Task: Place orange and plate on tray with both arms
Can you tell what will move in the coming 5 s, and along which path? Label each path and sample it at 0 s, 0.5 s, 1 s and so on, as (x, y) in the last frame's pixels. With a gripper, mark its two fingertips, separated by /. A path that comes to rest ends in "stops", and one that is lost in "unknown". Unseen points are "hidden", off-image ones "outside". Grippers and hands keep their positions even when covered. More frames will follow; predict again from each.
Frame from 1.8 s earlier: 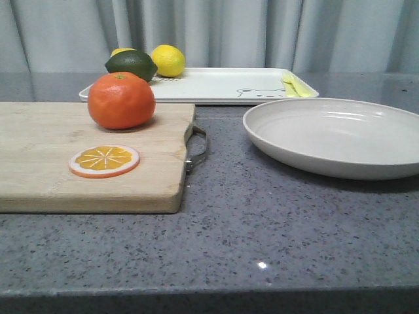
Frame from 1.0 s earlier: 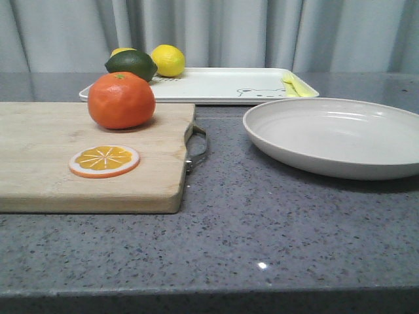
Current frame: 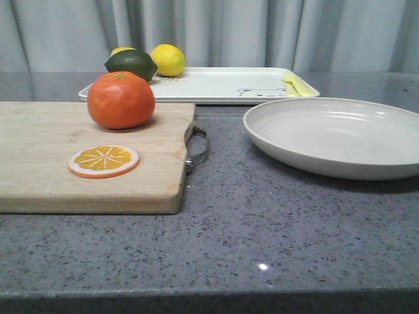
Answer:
whole orange: (122, 101) (122, 101) (122, 101) (122, 101) (122, 101) (121, 100) (118, 100) (123, 89) (228, 62) (306, 86) (321, 112)
robot's left gripper: outside outside outside outside outside (94, 53)/(137, 42) (98, 95)/(141, 87) (101, 93)/(138, 86) (211, 41)/(255, 31) (287, 84)/(332, 78) (299, 103)/(350, 95)

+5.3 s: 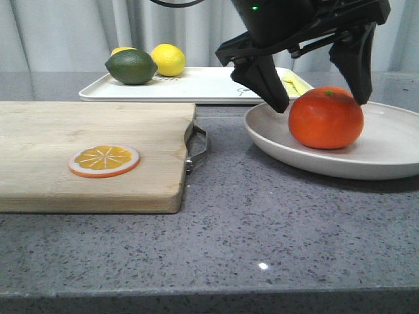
whole orange: (326, 118) (326, 118) (326, 118) (326, 118) (326, 118) (326, 118) (324, 118) (317, 113) (293, 79) (248, 40) (219, 55)
round white plate: (344, 138) (344, 138) (344, 138) (344, 138) (344, 138) (344, 138) (343, 138) (337, 132) (313, 95) (266, 54) (232, 65)
robot's left gripper: (297, 104)/(354, 95) (284, 13)/(322, 1) outside outside outside outside outside outside outside stops
robot's right gripper: outside outside outside outside outside (414, 105)/outside (404, 126)/outside (416, 127)/outside (403, 75)/(406, 76) (324, 43)/(326, 44) (289, 66)/(291, 67)

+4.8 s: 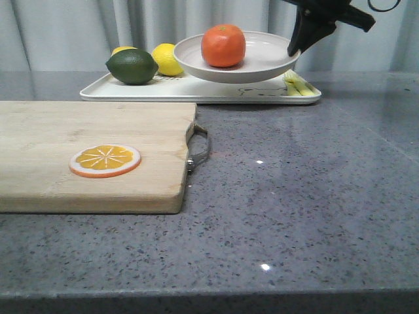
whole orange: (223, 46) (213, 65) (207, 67) (206, 68) stops
round white plate: (237, 57) (226, 75) (223, 80) stops
robot's right gripper: (299, 54)/(301, 54) (284, 74)/(286, 75) (279, 70)/(290, 74) (293, 57)/(293, 57) (304, 21)/(304, 21) outside outside outside outside outside outside

